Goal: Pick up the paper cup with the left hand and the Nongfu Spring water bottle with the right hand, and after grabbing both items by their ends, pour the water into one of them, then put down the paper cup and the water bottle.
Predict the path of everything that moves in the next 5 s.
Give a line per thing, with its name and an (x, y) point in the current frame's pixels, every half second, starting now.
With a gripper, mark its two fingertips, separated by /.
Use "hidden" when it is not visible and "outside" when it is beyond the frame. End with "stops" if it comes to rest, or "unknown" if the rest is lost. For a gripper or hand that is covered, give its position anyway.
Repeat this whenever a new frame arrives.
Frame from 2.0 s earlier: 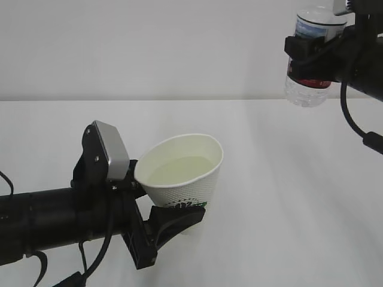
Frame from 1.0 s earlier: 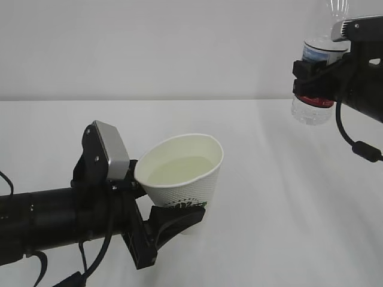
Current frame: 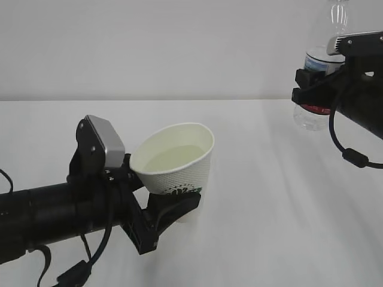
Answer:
white paper cup with green logo: (175, 167) (165, 153) (148, 136) (126, 122) (100, 112) (70, 103) (43, 99) (19, 97) (17, 101) (27, 95) (41, 95)
robot's left gripper: (175, 171)/(195, 195) (163, 156)/(185, 176) (144, 141)/(168, 157) (123, 129)/(149, 142) (97, 120)/(124, 129) (65, 114)/(92, 119) (26, 110)/(55, 112) (12, 110)/(42, 110) (9, 113)/(39, 111) (24, 108)/(51, 106) (42, 108)/(67, 106)

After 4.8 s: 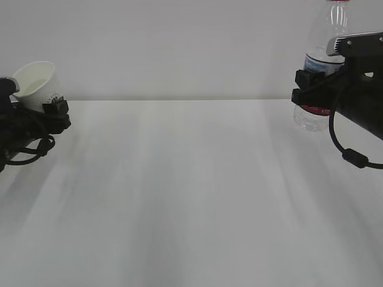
white paper cup with green logo: (41, 92) (43, 103) (45, 111) stops
robot's left gripper: (37, 105)/(63, 103) (44, 115)/(68, 112) (38, 122)/(60, 118) (38, 122)/(61, 118) (36, 124)/(65, 119) (33, 119)/(65, 116) (24, 126)/(57, 124) (10, 131)/(46, 128) outside/(28, 126) outside/(4, 113) outside

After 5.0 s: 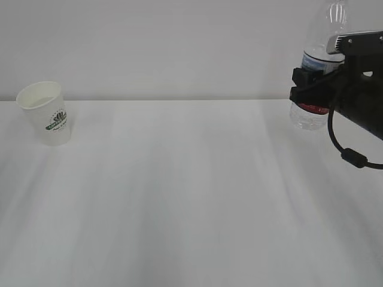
clear water bottle with red label: (321, 62) (321, 62) (316, 72) (309, 77) (303, 82) (299, 90) (295, 94) stops
robot's right gripper: (296, 76)/(316, 73) (296, 76)/(316, 73) (292, 86)/(311, 83) (285, 91)/(303, 88) (281, 90)/(298, 88) (281, 100)/(298, 97) (276, 104)/(294, 100) (271, 107)/(298, 102) (278, 114)/(306, 110) (289, 121)/(319, 117) (307, 110)/(341, 105)

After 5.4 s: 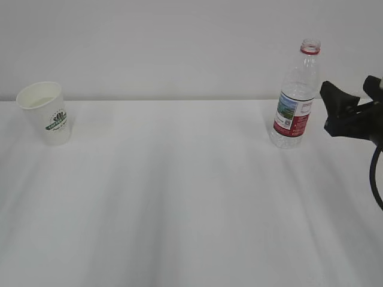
robot's right gripper: (324, 90)/(362, 84) (318, 86)/(356, 77) (313, 87)/(350, 78) (342, 64)/outside (368, 51)/outside outside outside outside outside outside outside

